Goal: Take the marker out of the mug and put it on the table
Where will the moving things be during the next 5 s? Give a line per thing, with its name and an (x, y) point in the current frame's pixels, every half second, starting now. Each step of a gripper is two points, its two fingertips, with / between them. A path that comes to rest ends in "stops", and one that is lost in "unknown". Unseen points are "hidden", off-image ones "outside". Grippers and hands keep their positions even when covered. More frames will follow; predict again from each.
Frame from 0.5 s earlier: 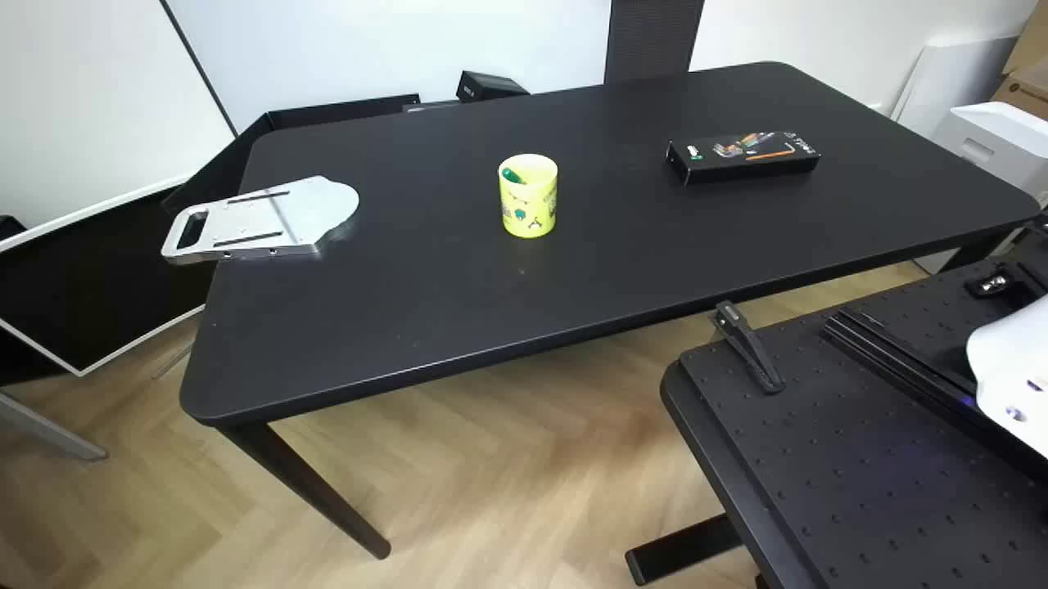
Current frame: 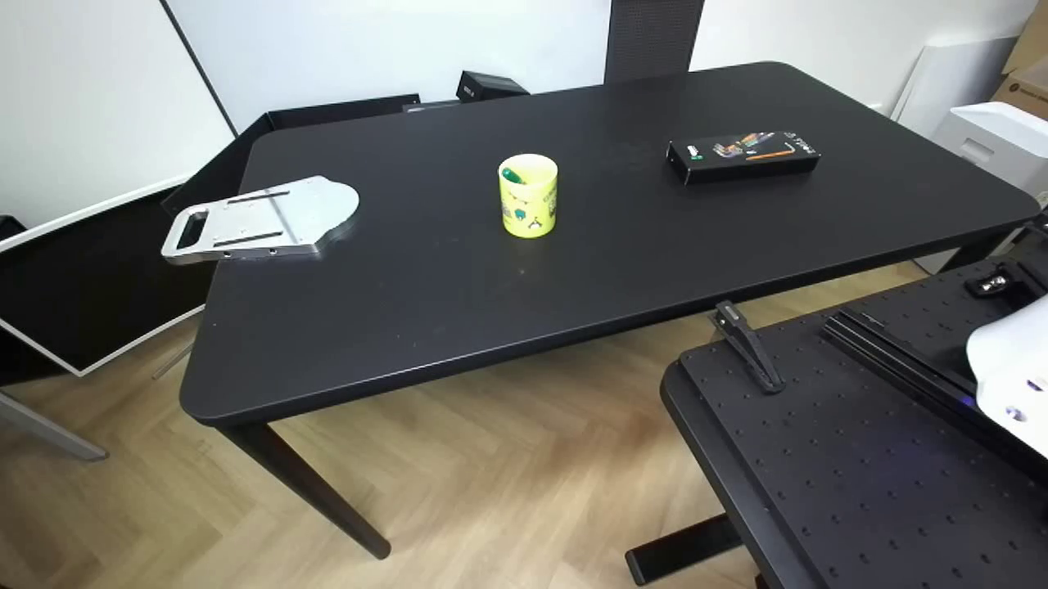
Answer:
gripper: outside outside outside outside outside outside (546, 1)/(507, 39) (533, 53)/(500, 99) (530, 84)/(495, 133) (523, 105)/(489, 154) (523, 115)/(489, 164)

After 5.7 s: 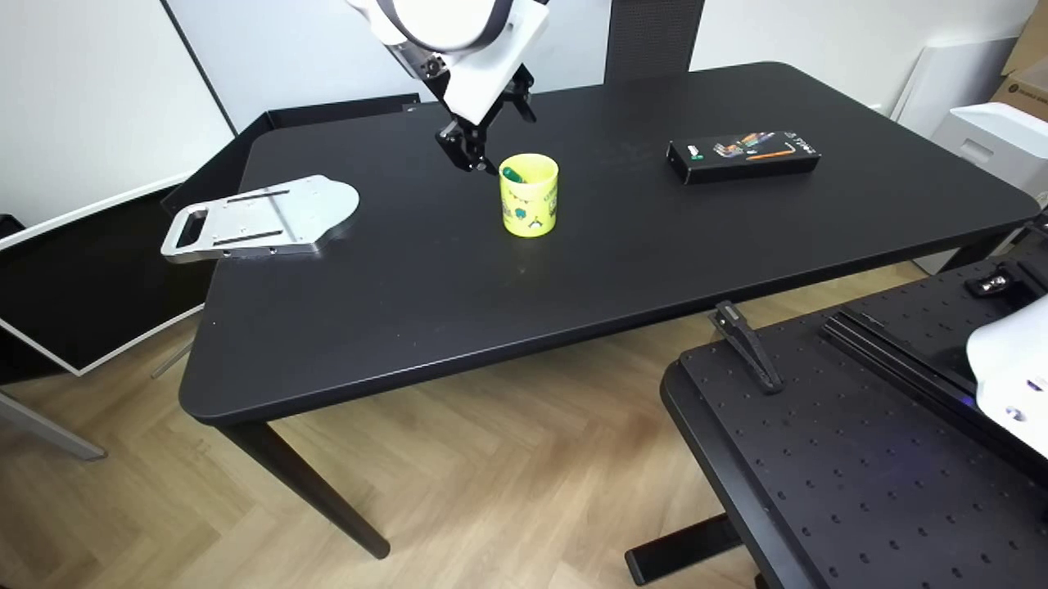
green marker: (522, 191) (522, 191) (523, 191) (528, 187) (533, 176) (540, 124) (564, 80) (611, 83) (647, 124) (681, 175) (684, 209)
yellow patterned mug: (527, 196) (527, 196) (527, 196) (527, 196) (531, 192) (540, 182) (545, 175) stops
gripper: (527, 122)/(493, 170) (531, 126)/(496, 174) (532, 133)/(499, 178) (528, 153)/(513, 173) (527, 160)/(520, 169) (534, 102)/(526, 111) (556, 38)/(547, 47) (608, 41)/(599, 50) (651, 88)/(641, 95) (682, 143)/(671, 148) (687, 176)/(676, 180)

